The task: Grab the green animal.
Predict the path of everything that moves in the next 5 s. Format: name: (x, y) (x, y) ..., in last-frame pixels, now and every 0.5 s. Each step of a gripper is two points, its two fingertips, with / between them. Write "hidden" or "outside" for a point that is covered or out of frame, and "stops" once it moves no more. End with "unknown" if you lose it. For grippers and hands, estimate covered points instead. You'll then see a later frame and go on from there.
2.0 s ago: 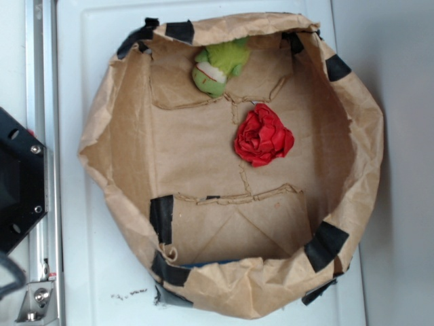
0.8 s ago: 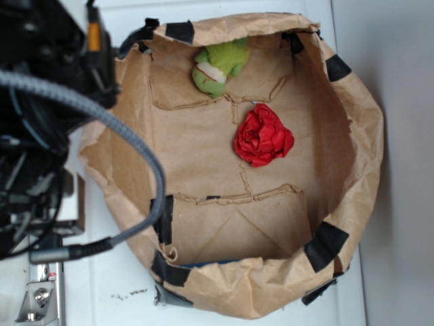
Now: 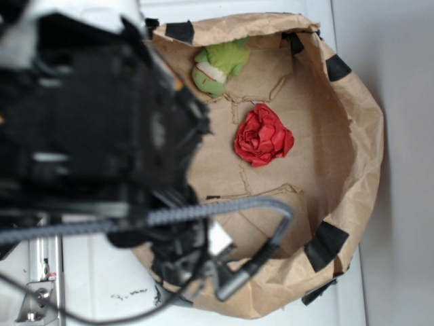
black robot gripper: (193, 119)/(214, 234) (216, 102)/(236, 196) (238, 85)/(259, 158) (237, 58)/(260, 117) (217, 59)/(246, 108) (195, 68)/(231, 107) (191, 70)/(229, 107) (213, 58)/(251, 99) (244, 48)/(295, 85) (241, 52)/(287, 90) (222, 55)/(267, 97)

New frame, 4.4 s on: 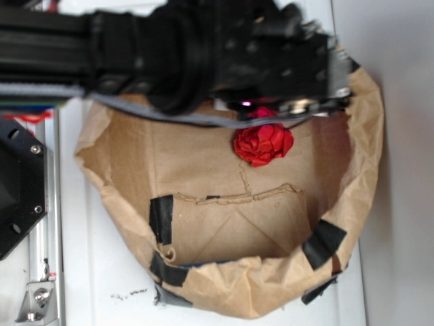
green plush frog: hidden hidden (221, 63) (221, 63) (222, 62) (224, 52) (225, 49) (227, 49) (231, 49) (235, 48) (239, 48)
red crumpled paper flower: (263, 136) (263, 136) (263, 136) (263, 136) (264, 135) (270, 128) (273, 125) (265, 129) (263, 130) stops
black robot gripper: (244, 51)/(292, 88) (226, 55)/(271, 95) (208, 58)/(250, 102) (195, 66)/(234, 107) (196, 67)/(234, 106) (206, 52)/(246, 96) (210, 48)/(249, 90) (214, 43)/(252, 82) (219, 41)/(253, 76) (224, 39)/(254, 70) (233, 41)/(251, 62)

